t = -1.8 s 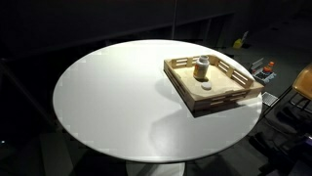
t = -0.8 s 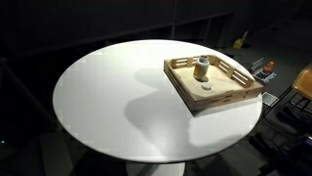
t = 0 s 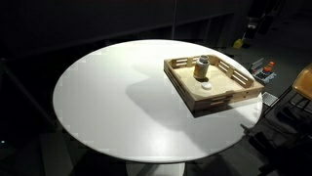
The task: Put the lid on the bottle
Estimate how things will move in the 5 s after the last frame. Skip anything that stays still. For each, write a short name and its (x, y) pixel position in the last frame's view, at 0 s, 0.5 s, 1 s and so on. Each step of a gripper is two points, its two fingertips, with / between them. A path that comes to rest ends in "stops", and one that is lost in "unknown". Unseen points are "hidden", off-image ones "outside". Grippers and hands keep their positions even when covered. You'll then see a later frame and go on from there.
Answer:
white bottle lid: (206, 86) (206, 86) (206, 86) (206, 86) (206, 86) (206, 86) (206, 86) (206, 85) (204, 85) (202, 84) (200, 76)
gripper: (263, 35)/(250, 39) (260, 33)/(248, 39) (245, 44)/(231, 50) (229, 65)/(215, 70) (219, 72)/(205, 78) (210, 78)/(196, 84) (209, 79)/(195, 86) (209, 81)/(197, 87) (209, 82)/(198, 87) (205, 82)/(198, 86) (203, 75)/(196, 78)

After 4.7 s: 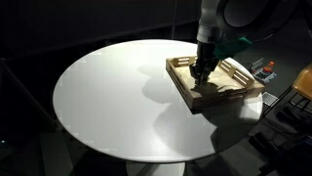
white bottle lid: (201, 83) (199, 70) (200, 51) (202, 50) (203, 51) (191, 62) (180, 71) stops
gripper: (204, 81)/(197, 84) (202, 68)/(195, 71) (203, 50)/(195, 52) (208, 44)/(199, 45) (209, 47)/(200, 49) (214, 43)/(198, 46) (213, 44)/(197, 48) (210, 46)/(194, 50) (203, 54)/(189, 59) (198, 52)/(186, 58) (192, 47)/(180, 53)

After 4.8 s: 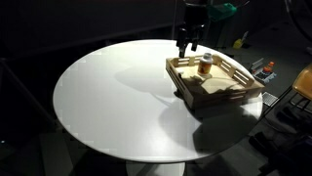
gripper: (193, 51)/(182, 57) (191, 45)/(180, 52) (189, 46)/(178, 51) (185, 52)/(175, 58) (184, 59)/(174, 65) (185, 59)/(175, 64) (188, 60)/(178, 66) (188, 65)/(178, 71) (185, 67)/(177, 73) (183, 68)/(176, 72) (181, 68)/(177, 71)

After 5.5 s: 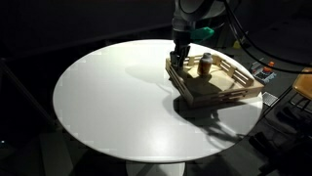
white bottle lid: (178, 66) (178, 54) (187, 47) (198, 41) (202, 47) (207, 51) (208, 52) stops
gripper: (181, 67)/(176, 70) (180, 54)/(175, 56) (187, 39)/(182, 41) (199, 39)/(195, 41) (206, 46)/(201, 47) (208, 50)/(204, 52) (210, 50)/(206, 52) (208, 50)/(204, 52) stops

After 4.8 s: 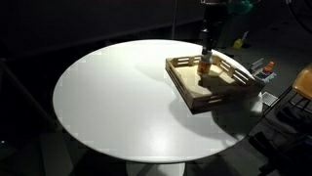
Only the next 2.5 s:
gripper: (209, 52)/(204, 54) (209, 52)/(205, 55) (212, 50)/(204, 55) (215, 43)/(206, 47) (229, 28)/(217, 29) outside

